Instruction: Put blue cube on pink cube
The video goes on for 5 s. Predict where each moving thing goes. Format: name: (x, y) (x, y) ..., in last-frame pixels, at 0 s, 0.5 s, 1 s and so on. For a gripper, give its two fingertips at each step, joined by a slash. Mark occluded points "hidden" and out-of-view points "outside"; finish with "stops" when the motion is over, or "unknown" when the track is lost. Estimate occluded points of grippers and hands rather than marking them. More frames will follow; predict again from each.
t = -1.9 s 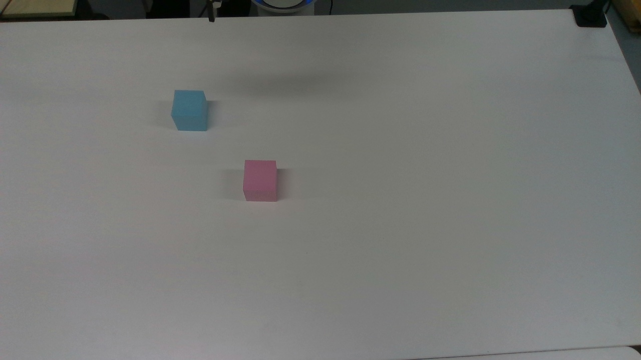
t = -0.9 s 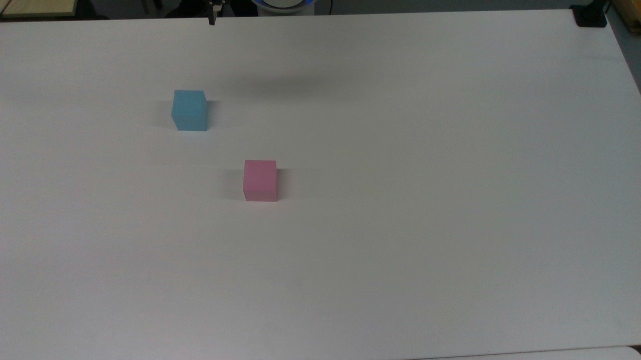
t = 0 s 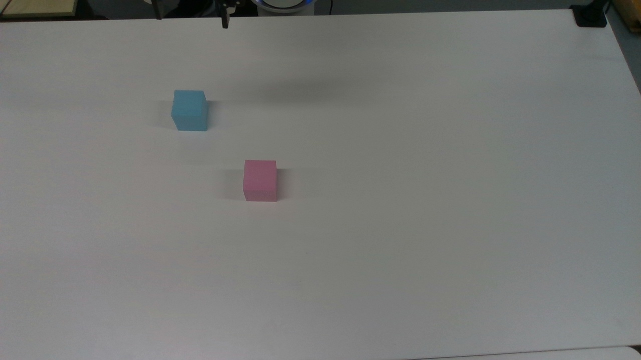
black two-finger gripper: (159, 19)/(225, 28) (165, 18)/(231, 26) (168, 18)/(234, 25) (170, 19)/(237, 25) (178, 18)/(244, 24) (184, 21)/(249, 26) outside (154, 56)/(207, 57) (160, 87)/(209, 89) (162, 103)/(208, 105) (165, 103)/(203, 106)

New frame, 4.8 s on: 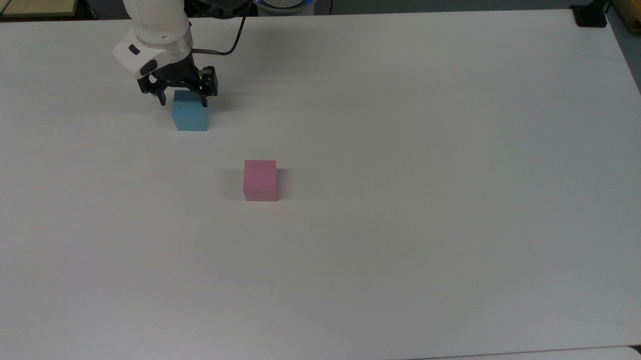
blue cube: (189, 110) (186, 108) (181, 82) (190, 51) (214, 70) (240, 114) (250, 138) (253, 160) stops
black two-finger gripper: (163, 105)/(205, 107) (168, 100)/(200, 106) (164, 73)/(196, 81) (170, 41)/(206, 48) (194, 59)/(231, 66) (223, 104)/(257, 111) (234, 133)/(266, 138) (237, 156)/(269, 159) (242, 158)/(274, 162) (233, 156)/(277, 163) (210, 116)/(265, 130)

